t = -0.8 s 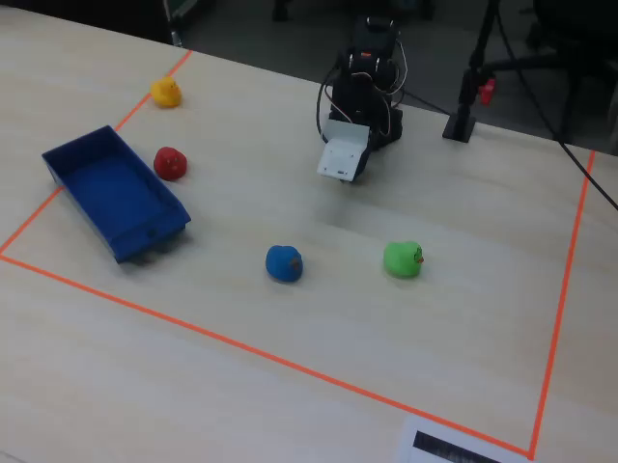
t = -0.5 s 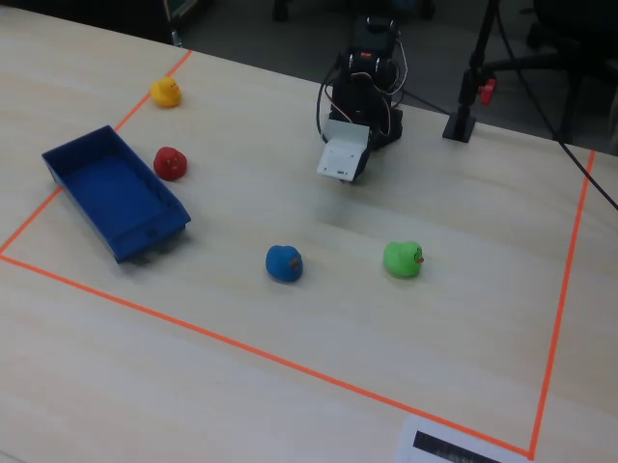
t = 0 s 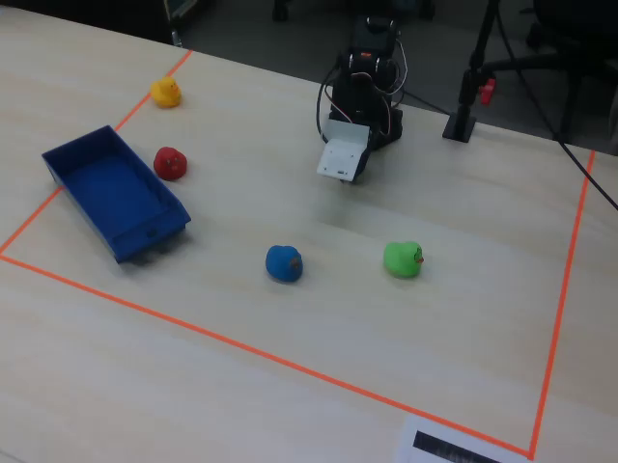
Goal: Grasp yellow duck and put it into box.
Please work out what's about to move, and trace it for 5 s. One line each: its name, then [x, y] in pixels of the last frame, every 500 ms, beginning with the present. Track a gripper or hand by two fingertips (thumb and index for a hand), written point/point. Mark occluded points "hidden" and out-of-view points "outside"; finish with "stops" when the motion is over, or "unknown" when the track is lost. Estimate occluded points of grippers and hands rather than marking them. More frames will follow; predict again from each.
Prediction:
black robot gripper: [343, 182]/[351, 183] [343, 182]/[351, 183] [343, 182]/[351, 183] [343, 182]/[351, 183] [274, 139]/[281, 141] [206, 96]/[210, 99] [164, 69]/[164, 75] [161, 67]/[156, 79] [161, 71]/[153, 86] [161, 80]/[154, 95] [161, 83]/[154, 97]
human hand: outside outside outside outside outside outside outside [589, 104]/[595, 115] [583, 110]/[591, 120] [574, 120]/[584, 130] [571, 121]/[583, 132]

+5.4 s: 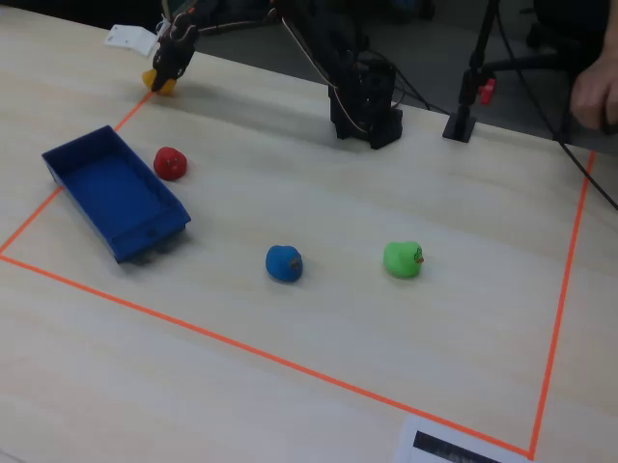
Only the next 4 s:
yellow rubber duck: [159, 81] [140, 69] [118, 105] [102, 150] [112, 190] [125, 203] [115, 205] [109, 208] [109, 208]
black robot gripper: [159, 79]/[154, 92] [135, 68]/[129, 82] [113, 104]/[109, 119] [98, 141]/[95, 160] [98, 139]/[98, 161] [132, 123]/[135, 127] [318, 146]/[326, 147] [343, 172]/[351, 172] [339, 179]/[346, 180]

